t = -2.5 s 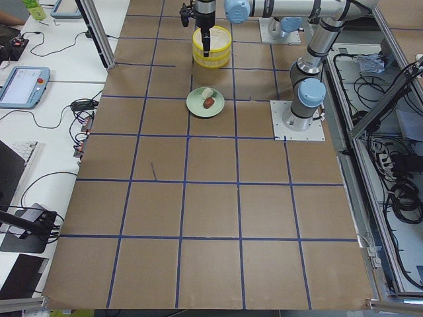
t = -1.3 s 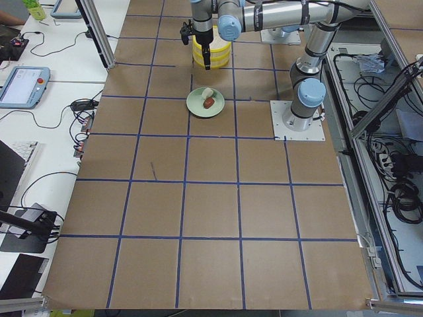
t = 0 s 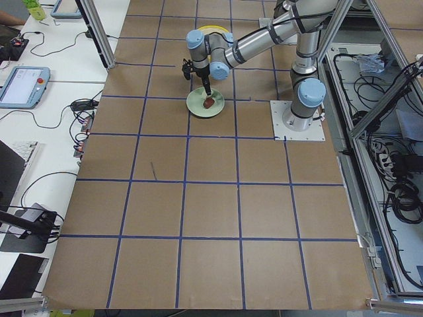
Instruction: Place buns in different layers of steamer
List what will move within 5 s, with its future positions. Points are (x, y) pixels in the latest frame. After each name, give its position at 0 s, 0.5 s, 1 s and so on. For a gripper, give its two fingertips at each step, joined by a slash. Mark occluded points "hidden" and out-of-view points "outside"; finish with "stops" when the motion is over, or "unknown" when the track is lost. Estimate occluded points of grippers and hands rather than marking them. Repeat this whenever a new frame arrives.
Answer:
white bun: (208, 93) (208, 93) (208, 93) (208, 93) (208, 93) (208, 93) (207, 93) (206, 92) (204, 87) (202, 74) (204, 60)
yellow steamer layer: (212, 42) (212, 42) (212, 42) (212, 42) (212, 42) (212, 42) (213, 37) (214, 32) (215, 20) (216, 2) hidden
robot's left gripper: (209, 94)/(206, 82) (208, 94)/(206, 84) (207, 91)/(207, 89) (204, 87)/(204, 87) (204, 88)/(203, 83) (206, 93)/(204, 82) (207, 94)/(205, 84) (209, 92)/(208, 90) (203, 87)/(203, 86) (202, 70)/(202, 70) (209, 50)/(208, 49)
robot's right gripper: outside outside outside outside (208, 18)/(209, 10) (211, 28)/(212, 20) (214, 30)/(214, 25) (213, 27)/(213, 26) (214, 4)/(214, 3) outside outside

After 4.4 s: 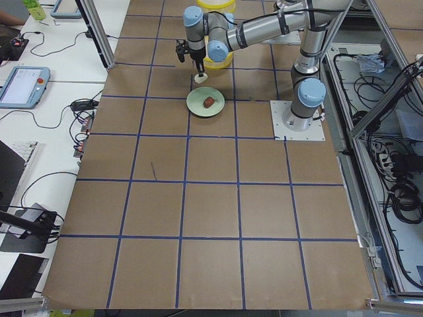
white bun: (201, 78) (203, 64) (206, 50) (207, 43) (207, 44) (207, 45) hidden hidden hidden hidden hidden
yellow steamer layer: (216, 2) hidden hidden hidden hidden hidden hidden hidden (213, 38) stops
robot's left gripper: (202, 76)/(201, 76) (207, 55)/(206, 54) (210, 42)/(210, 41) (210, 42)/(210, 41) (213, 45)/(210, 38) (201, 52)/(200, 39) (198, 79)/(197, 67) (207, 96)/(202, 84) (212, 98)/(205, 87) (215, 99)/(207, 89) (215, 101)/(207, 91)
robot's right gripper: outside outside outside outside outside outside (212, 10)/(212, 9) (210, 24)/(210, 23) (211, 26)/(211, 25) stops

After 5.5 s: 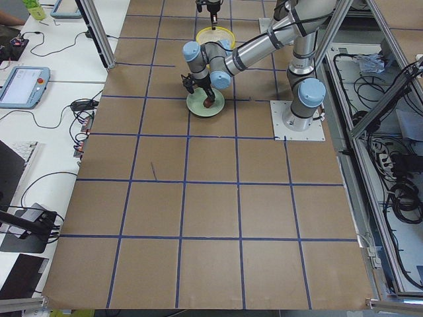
brown bun: (209, 103) (204, 90) (200, 77) (197, 63) (202, 40) (204, 29) hidden hidden hidden hidden hidden
robot's left gripper: (214, 102)/(209, 95) (209, 98)/(208, 97) (200, 87)/(200, 86) (200, 59)/(199, 59) (205, 31)/(204, 30) (210, 30)/(208, 26) (204, 37)/(200, 24) (186, 61)/(185, 47) (195, 69)/(193, 54) (207, 67)/(205, 52) (207, 67)/(208, 54)
robot's right gripper: (213, 30)/(213, 29) (208, 19)/(208, 12) outside outside outside outside outside stops

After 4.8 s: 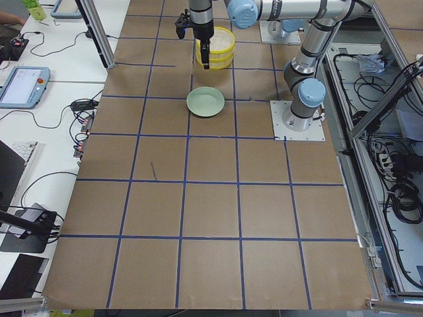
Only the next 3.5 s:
robot's left gripper: (207, 69)/(207, 55) (204, 60)/(206, 47) (203, 57)/(205, 43) stops

